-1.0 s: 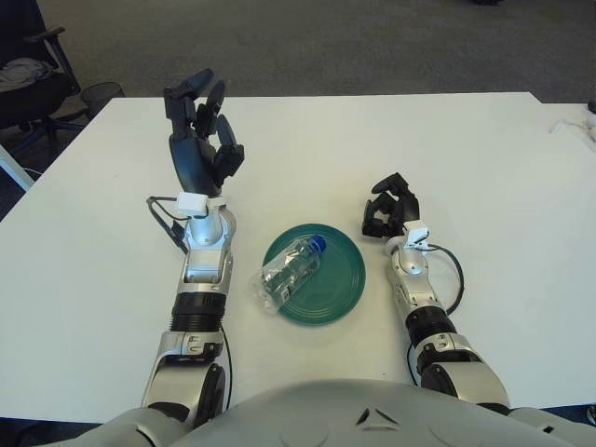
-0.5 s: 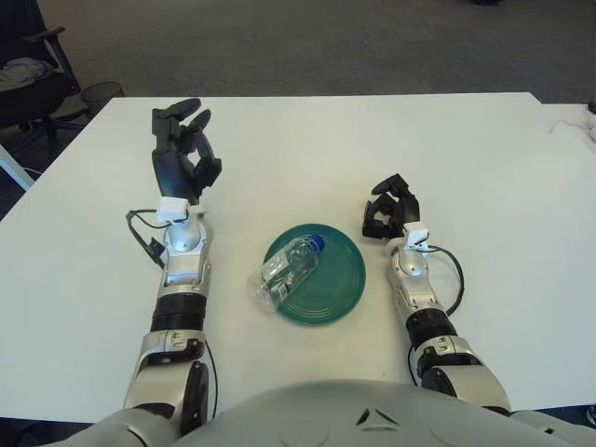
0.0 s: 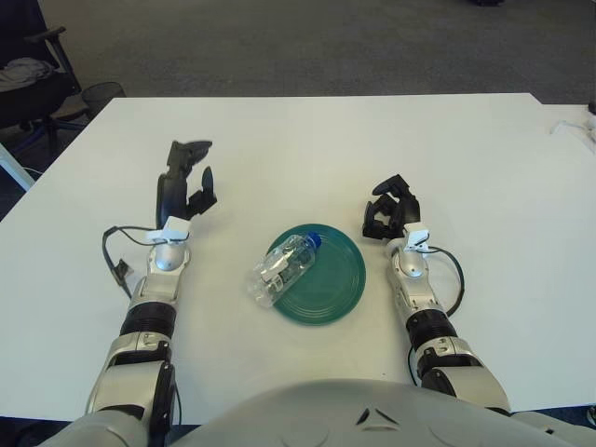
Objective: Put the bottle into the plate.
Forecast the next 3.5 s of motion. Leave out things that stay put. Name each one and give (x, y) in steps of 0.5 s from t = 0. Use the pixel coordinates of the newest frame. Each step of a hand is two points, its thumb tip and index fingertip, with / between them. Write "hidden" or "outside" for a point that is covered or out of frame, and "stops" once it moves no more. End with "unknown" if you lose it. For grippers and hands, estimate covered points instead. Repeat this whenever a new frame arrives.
left robot hand: (208, 168)/(210, 143) (224, 175)/(226, 153) (241, 183)/(241, 162) (257, 188)/(257, 166) (264, 188)/(265, 166) (259, 187)/(258, 168) (252, 187)/(250, 178) (255, 189)/(251, 182)

